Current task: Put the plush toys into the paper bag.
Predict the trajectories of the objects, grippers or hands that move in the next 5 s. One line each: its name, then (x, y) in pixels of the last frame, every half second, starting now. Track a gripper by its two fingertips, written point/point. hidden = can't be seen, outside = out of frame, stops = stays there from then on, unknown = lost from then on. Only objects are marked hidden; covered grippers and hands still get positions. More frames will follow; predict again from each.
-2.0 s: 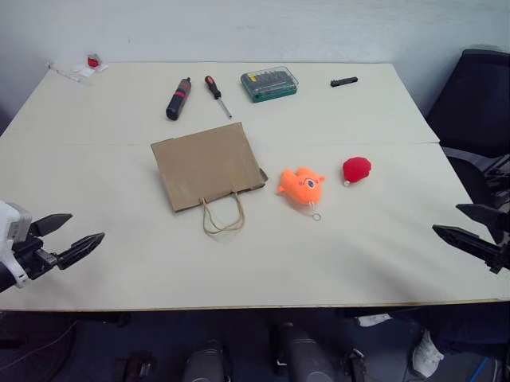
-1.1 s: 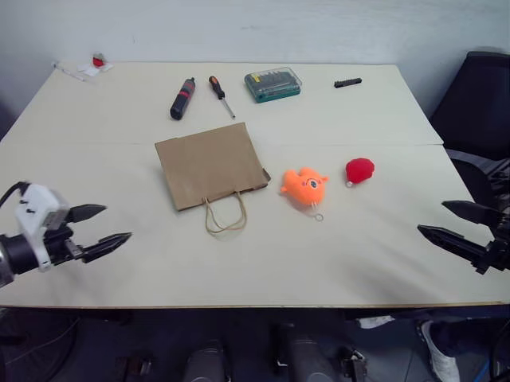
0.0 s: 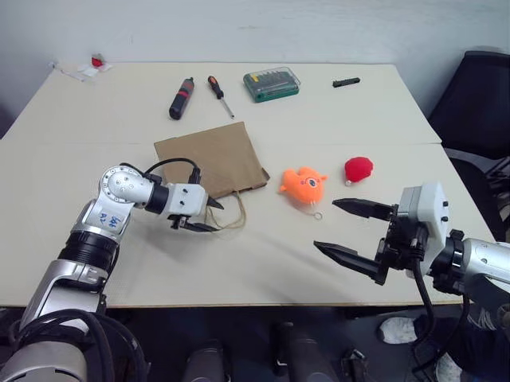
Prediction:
brown paper bag: (210, 166) (212, 166) (217, 175) (215, 175) (209, 174) (209, 174) (214, 174) (219, 174) (219, 175) (219, 176) (218, 179)
orange plush fish: (303, 186) (303, 186) (303, 186) (300, 185) (295, 183) (294, 182) (296, 183) (298, 183) (282, 182) (248, 186) (218, 185)
left gripper: (224, 208)/(220, 230) (233, 205)/(235, 208) (237, 152)/(240, 154) (230, 124)/(232, 126) (214, 101)/(216, 103) (214, 102)/(216, 104) (219, 111)/(222, 114) (225, 121)/(227, 123) (227, 123)/(229, 124) (235, 122)/(237, 125) (245, 119)/(247, 122)
right gripper: (332, 202)/(313, 243) (331, 197)/(311, 236) (264, 180)/(259, 188) (235, 182)/(233, 184) (233, 194)/(230, 196) (243, 192)/(239, 196) (277, 185)/(267, 192) (312, 178)/(294, 188) (296, 176)/(286, 188) (259, 179)/(251, 192) (211, 179)/(206, 187)

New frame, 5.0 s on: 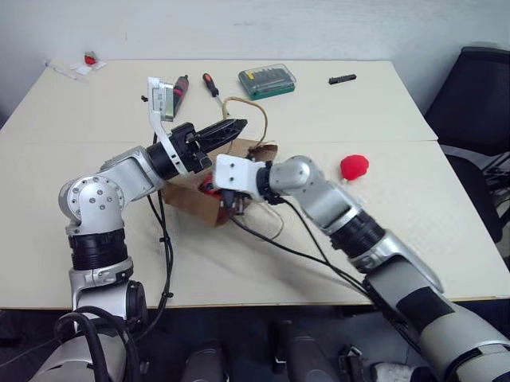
brown paper bag: (218, 179) (221, 175) (224, 175) (224, 172) (222, 171) (219, 172) (218, 176) (217, 177) (219, 175) (217, 175) (226, 167)
orange plush fish: (218, 185) (219, 183) (221, 185) (227, 184) (227, 184) (227, 186) (230, 189) (233, 188) (234, 186) (231, 186) (239, 174)
red plush toy: (357, 168) (357, 168) (357, 168) (357, 168) (345, 171) (294, 174) (245, 168) (246, 163) (243, 172) stops
left gripper: (245, 119)/(247, 122) (238, 113)/(240, 115) (232, 112)/(235, 114) (233, 107)/(236, 110) (231, 104)/(233, 106) (232, 105)/(235, 107) (236, 110)/(238, 112) (230, 112)/(233, 114) (226, 108)/(228, 109) (231, 105)/(233, 107) (228, 89)/(231, 92)
right gripper: (211, 179)/(206, 187) (267, 178)/(252, 187) (385, 186)/(354, 192) (391, 172)/(361, 175) (348, 166)/(329, 173) (296, 169)/(283, 179) (244, 160)/(232, 173) (260, 156)/(241, 170) (306, 177)/(284, 190) (290, 205)/(285, 207) (298, 162)/(295, 164)

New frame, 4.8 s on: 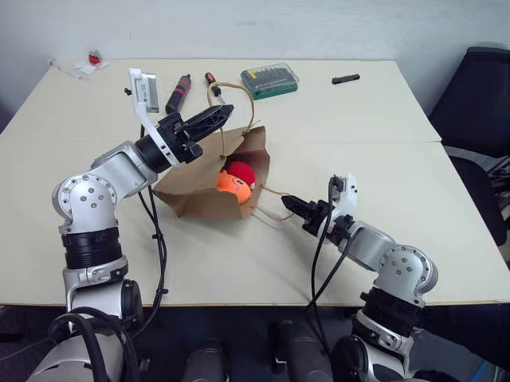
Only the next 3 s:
brown paper bag: (217, 175) (239, 155) (247, 162) (247, 165) (247, 165) (248, 164) (253, 163)
orange plush fish: (231, 186) (251, 156) (251, 157) (246, 165) hidden hidden hidden
left gripper: (231, 104)/(233, 107) (224, 67)/(227, 69) (224, 97)/(227, 98) (198, 110)/(209, 111) (202, 128)/(218, 132) (216, 149)/(234, 157) (226, 168)/(245, 174)
right gripper: (284, 197)/(281, 198) (319, 110)/(316, 112) (298, 108)/(295, 111) (297, 124)/(282, 137) (283, 146)/(269, 158) (262, 170)/(255, 177) (248, 187)/(245, 189)

